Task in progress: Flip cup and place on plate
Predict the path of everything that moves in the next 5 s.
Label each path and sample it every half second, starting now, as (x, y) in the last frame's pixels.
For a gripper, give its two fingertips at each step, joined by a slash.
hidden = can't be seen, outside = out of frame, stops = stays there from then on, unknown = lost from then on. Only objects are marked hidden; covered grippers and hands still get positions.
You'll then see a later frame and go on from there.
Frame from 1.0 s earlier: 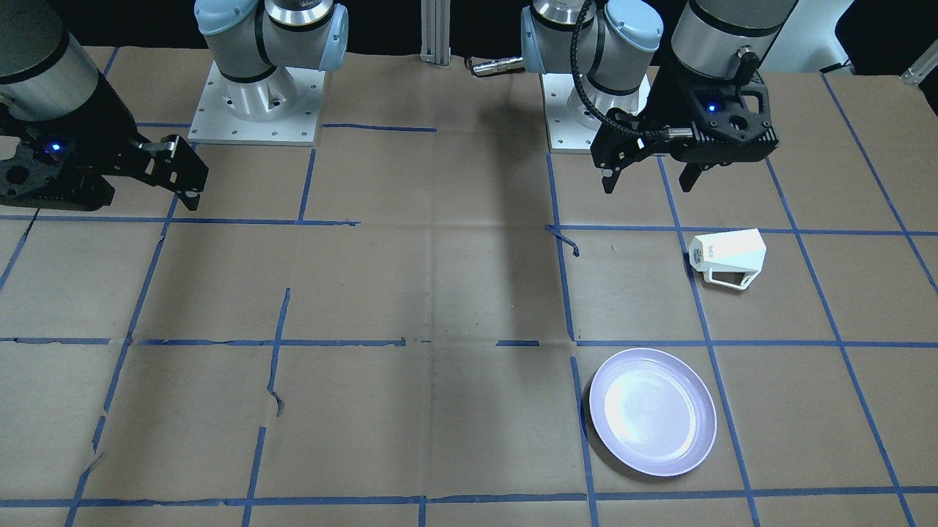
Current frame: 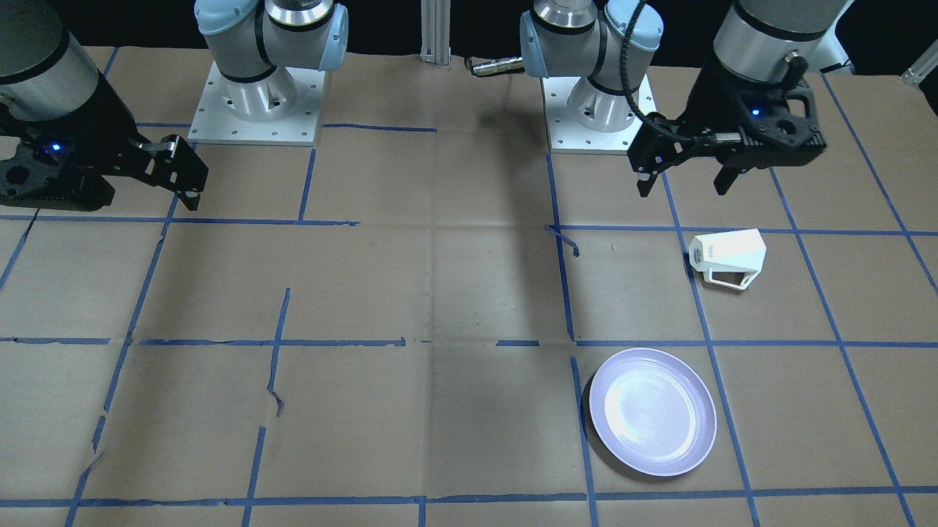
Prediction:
white angular cup with handle: (728, 256) (728, 256) (728, 256) (728, 256) (728, 256) (727, 256) (726, 256) (730, 257) (741, 260) (743, 272) (730, 298)
robot's left gripper: (765, 187)/(696, 189) (851, 182)/(784, 176) (863, 191)/(812, 177) (840, 219)/(808, 199) (802, 242)/(782, 217) (782, 248)/(769, 224) (761, 251)/(756, 229) (750, 244)/(750, 239) (758, 246)/(758, 245) (776, 248)/(775, 248) (746, 275)/(744, 274)

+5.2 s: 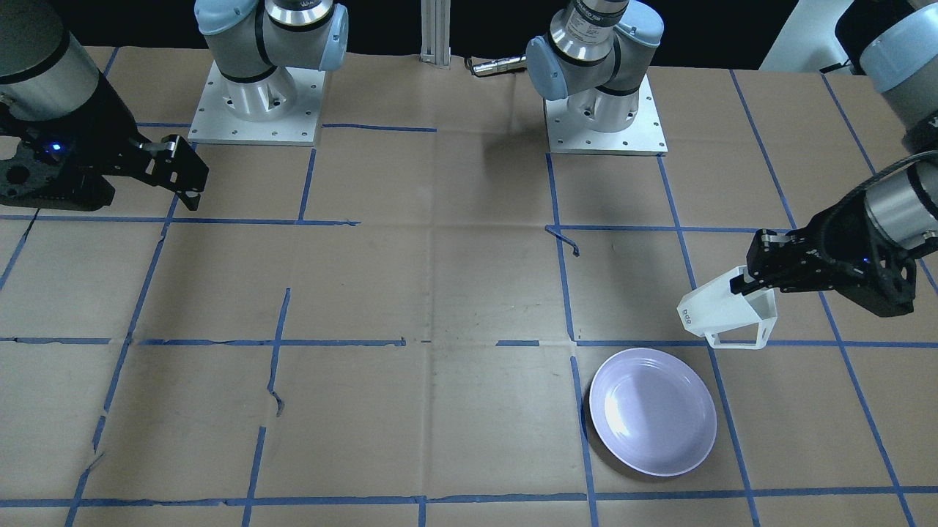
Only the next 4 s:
white angular cup with handle: (725, 307) (696, 348) (667, 390) (658, 395) (652, 395) (649, 382) stops
robot's left gripper: (733, 291)/(731, 290) (693, 333)/(691, 332) (660, 367)/(658, 366) (648, 374)/(646, 373) (647, 373)/(644, 371) (668, 380)/(636, 363) (697, 371)/(637, 339) (700, 307)/(635, 279) (686, 252)/(616, 234)

